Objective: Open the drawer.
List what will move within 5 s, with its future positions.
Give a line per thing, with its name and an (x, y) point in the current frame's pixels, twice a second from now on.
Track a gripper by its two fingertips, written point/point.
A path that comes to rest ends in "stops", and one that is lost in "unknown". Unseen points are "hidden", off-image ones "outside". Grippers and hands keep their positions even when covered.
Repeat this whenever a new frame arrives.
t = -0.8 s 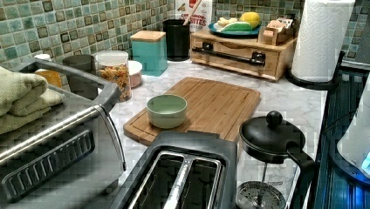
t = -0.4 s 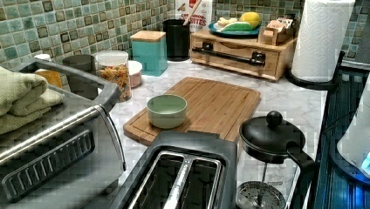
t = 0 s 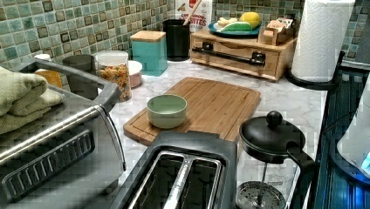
black robot gripper: outside (183, 8)/(204, 1) (195, 16)/(216, 9) (212, 27)/(231, 19) (213, 37)/(230, 28) (208, 46)/(223, 36) (212, 59)/(226, 49) (215, 67)/(229, 56) (214, 72)/(229, 61) (213, 73)/(228, 62) (202, 77)/(219, 66)

